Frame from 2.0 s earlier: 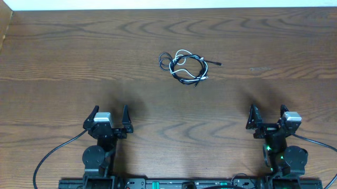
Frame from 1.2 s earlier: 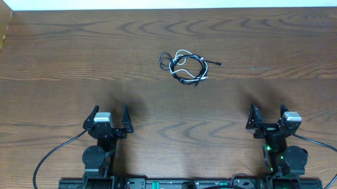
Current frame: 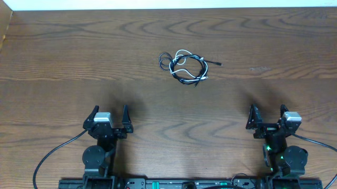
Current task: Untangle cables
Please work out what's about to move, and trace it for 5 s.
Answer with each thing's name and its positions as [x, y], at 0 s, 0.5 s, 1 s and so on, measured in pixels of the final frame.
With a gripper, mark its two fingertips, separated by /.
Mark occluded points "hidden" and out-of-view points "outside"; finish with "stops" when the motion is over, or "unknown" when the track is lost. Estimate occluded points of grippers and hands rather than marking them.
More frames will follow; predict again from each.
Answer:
robot's left gripper: [100, 107]/[127, 107] [100, 107]/[127, 107] [100, 107]/[127, 107] [100, 107]/[127, 107] [103, 108]/[130, 109] [115, 87]/[141, 94] [144, 60]/[167, 65] [160, 52]/[181, 52] [159, 56]/[178, 46] [165, 62]/[179, 52] [170, 58]/[171, 57]
robot's right gripper: [252, 105]/[280, 105] [252, 105]/[280, 105] [252, 105]/[280, 105] [253, 105]/[280, 105] [254, 105]/[281, 106] [257, 100]/[288, 99] [252, 90]/[282, 87] [243, 87]/[270, 83] [241, 87]/[268, 84] [240, 88]/[265, 86] [236, 89]/[260, 88]

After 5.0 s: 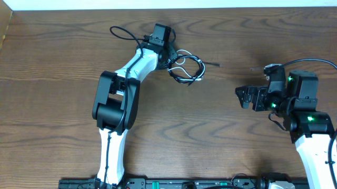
black cable: [185, 68] [197, 65] [202, 67] [204, 75] [200, 75] [185, 63] [197, 72] [199, 81] [199, 81] [200, 80] [194, 72]
white cable: [186, 67] [198, 65] [204, 66] [206, 73] [200, 74] [187, 61] [198, 70] [199, 78] [200, 78] [201, 76] [194, 72]
robot's left gripper: [170, 58]/[171, 57] [191, 42]/[192, 41] [202, 41]/[203, 41] [207, 47]/[207, 46] [201, 50]/[202, 50] [179, 37]/[180, 37] [197, 45]/[197, 44] [198, 61]/[199, 60] [199, 60]/[199, 60] [201, 51]/[201, 51] [175, 53]/[176, 53]
robot's right gripper: [236, 89]/[260, 88] [230, 80]/[250, 77] [217, 75]/[230, 69] [196, 78]/[203, 71] [205, 69]/[205, 69] [199, 86]/[199, 86] [197, 83]/[208, 79] [194, 74]/[203, 71] [187, 78]/[197, 75] [193, 77]/[193, 77] [225, 77]/[225, 77]

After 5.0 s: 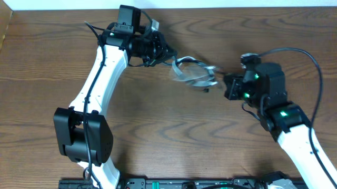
black cable: [194, 72] [177, 77] [189, 92] [191, 100] [200, 99] [195, 100] [189, 101] [196, 100] [205, 93] [212, 87] [208, 82]
white cable: [194, 72] [177, 76] [190, 90] [191, 99] [200, 99] [195, 99] [189, 100] [196, 98] [205, 94] [212, 89] [209, 84]
robot's left gripper: [175, 53]/[176, 53] [172, 54]/[172, 54] [187, 63]/[188, 63] [188, 75]/[189, 74] [188, 76]/[188, 76] [185, 79]/[185, 79] [184, 79]/[185, 78] [189, 77]/[189, 77] [187, 68]/[188, 67] [163, 37]/[163, 37] [164, 67]/[173, 65]
robot's right gripper: [225, 77]/[225, 77] [233, 86]/[237, 87] [205, 78]/[216, 74] [195, 87]/[202, 80] [203, 81]/[203, 81] [220, 73]/[220, 73] [209, 80]/[215, 77] [199, 89]/[204, 87] [212, 91]/[212, 91] [225, 96]/[225, 96] [211, 88]/[211, 88]

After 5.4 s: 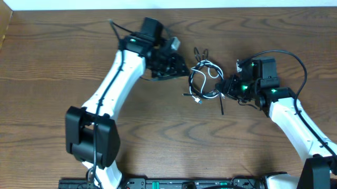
black cable: [205, 78] [208, 85] [206, 87] [206, 85] [207, 85] [212, 79] [215, 87] stops
white cable: [205, 80] [209, 87] [207, 88] [207, 87] [207, 86] [205, 79] [211, 87] [214, 90] stops
robot's left gripper: [179, 75]/[189, 73] [193, 78]/[206, 77] [204, 90]/[217, 91] [200, 79]/[214, 77] [201, 80]/[202, 80] [181, 62]/[182, 61] [168, 65]/[168, 65] [150, 57]/[153, 55] [185, 70]/[198, 67] [205, 78]/[215, 71] [213, 81]/[220, 78]
robot's right gripper: [216, 86]/[216, 86] [218, 92]/[218, 92] [216, 93]/[216, 93] [215, 92]/[215, 92] [214, 90]/[214, 90] [226, 93]/[226, 93] [227, 98]/[227, 98] [231, 99]/[231, 99] [229, 97]/[229, 97] stops

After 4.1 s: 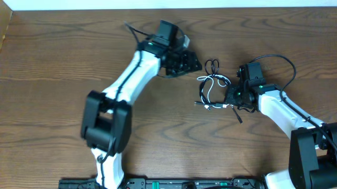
robot's left gripper: [190, 72]/[203, 68] [205, 78]/[216, 71] [211, 82]/[218, 80] [198, 85]/[206, 84] [205, 95]/[207, 96] [188, 75]/[189, 75] [154, 45]/[154, 45] [173, 63]/[182, 62] [198, 82]/[209, 74] [211, 87]/[221, 79] [209, 77]/[221, 67]

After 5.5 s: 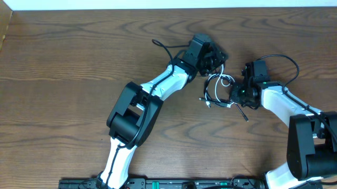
black cable: [220, 87] [221, 87] [221, 87] [221, 87] [222, 85] [223, 84] [220, 87] [218, 92] [218, 92] [215, 93] [213, 93]
white cable: [220, 87] [220, 87] [220, 86] [220, 87] [221, 85] [221, 83] [217, 88] [218, 93] [218, 93] [216, 93] [213, 94]
robot's left gripper: [221, 61]/[228, 55] [215, 64]/[222, 60] [212, 61]/[221, 56] [217, 61]/[228, 57] [225, 62]/[227, 61] [222, 53]/[222, 52] [205, 66]/[205, 65] [203, 76]/[207, 76] [209, 80]/[211, 79] [214, 65]/[214, 65] [197, 72]/[201, 72]
robot's right gripper: [232, 96]/[234, 97] [232, 96]/[234, 97] [232, 96]/[234, 96] [233, 96]/[234, 96] [233, 95]/[235, 96] [233, 93]/[235, 94] [233, 93]/[236, 94] [232, 93]/[236, 94] [232, 92]/[236, 94] [232, 93]/[236, 94] [219, 89]/[228, 90]

